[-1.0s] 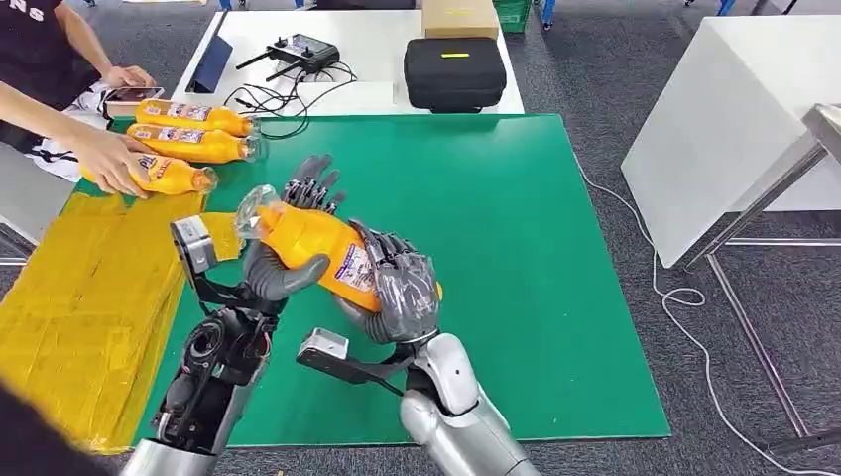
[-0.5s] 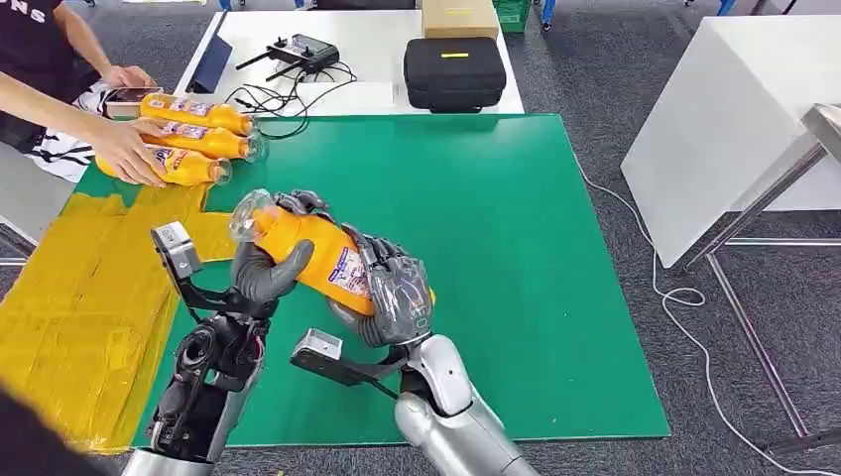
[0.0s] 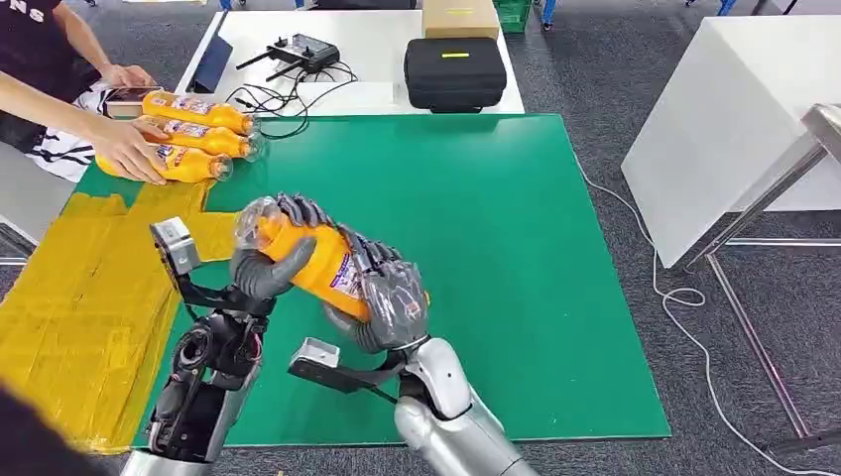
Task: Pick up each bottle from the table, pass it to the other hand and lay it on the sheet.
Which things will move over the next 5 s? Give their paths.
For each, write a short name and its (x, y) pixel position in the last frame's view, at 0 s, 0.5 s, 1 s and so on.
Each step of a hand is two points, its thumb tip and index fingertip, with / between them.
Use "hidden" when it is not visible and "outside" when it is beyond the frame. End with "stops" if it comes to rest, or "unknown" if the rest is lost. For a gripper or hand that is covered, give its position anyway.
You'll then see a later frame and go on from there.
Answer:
orange juice bottle: (326, 264) (265, 235) (204, 205) (149, 192) (118, 243) (88, 295) (86, 278) (91, 252) (93, 253) (83, 249) (78, 246)
left robot hand: (310, 242)/(281, 199) (271, 231)/(247, 177) (232, 219)/(214, 156) (198, 217)/(185, 149) (185, 249)/(176, 195) (171, 282)/(167, 241) (206, 251)/(175, 198) (259, 226)/(208, 151) (318, 272)/(300, 173) (330, 272)/(310, 178) (338, 272)/(315, 181)
right robot hand: (325, 308)/(339, 227) (341, 296)/(368, 214) (357, 285)/(397, 200) (372, 276)/(423, 189) (382, 275)/(434, 190) (391, 274)/(445, 191) (406, 272)/(465, 191) (437, 278)/(489, 198) (508, 306)/(511, 228) (514, 310)/(515, 239) (518, 313)/(518, 246)
human hand on the left: (170, 135)/(167, 168) (167, 134)/(165, 168) (165, 134)/(164, 167) (163, 133)/(163, 167) (162, 134)/(163, 167) (162, 135)/(163, 167) (164, 135)/(165, 168) (154, 140)/(155, 171) (103, 164)/(98, 189) (85, 199)/(65, 231) (75, 221)/(45, 256)

